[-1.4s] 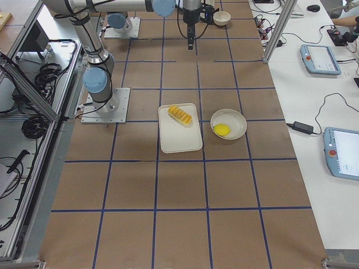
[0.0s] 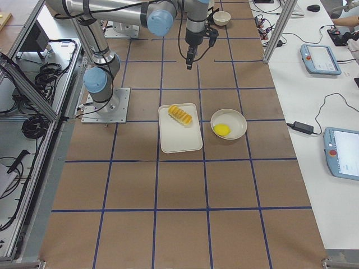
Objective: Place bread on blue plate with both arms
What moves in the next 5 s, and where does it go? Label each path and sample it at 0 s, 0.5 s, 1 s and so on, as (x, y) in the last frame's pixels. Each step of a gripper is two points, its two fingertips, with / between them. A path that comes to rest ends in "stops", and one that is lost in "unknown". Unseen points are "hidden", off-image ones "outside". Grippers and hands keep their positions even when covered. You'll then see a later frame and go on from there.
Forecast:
blue plate: hidden hidden (182, 2) (182, 2) (182, 1) hidden hidden hidden hidden hidden (197, 41)
left gripper: (189, 69)/(190, 67) (182, 84)/(183, 82) (177, 96)/(178, 93) (178, 102)/(180, 98) (179, 106)/(181, 102) (181, 111)/(184, 107) (183, 116)/(186, 112) (181, 117)/(184, 113) stops

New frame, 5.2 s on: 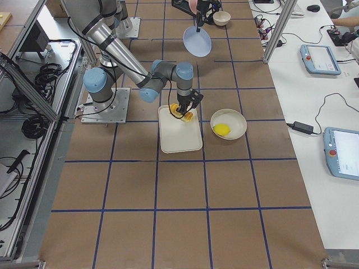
ridged yellow bread loaf: (182, 112) (187, 95) (193, 77) (197, 62) (197, 54) (197, 54) (198, 54) stops
blue plate: (197, 41) (196, 47) (194, 53) (193, 58) stops
left gripper: (180, 114)/(183, 110) (187, 96)/(189, 93) (194, 78)/(195, 75) (199, 62)/(199, 59) (200, 55)/(199, 52) (200, 54)/(199, 51) (201, 54)/(199, 51) (202, 53)/(199, 49) (203, 49)/(200, 46) (214, 42)/(212, 39) (212, 45)/(211, 42)

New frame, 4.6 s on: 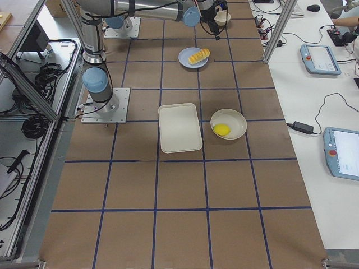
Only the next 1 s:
left gripper: (218, 40)/(217, 38) (211, 46)/(210, 44) (199, 48)/(199, 45)

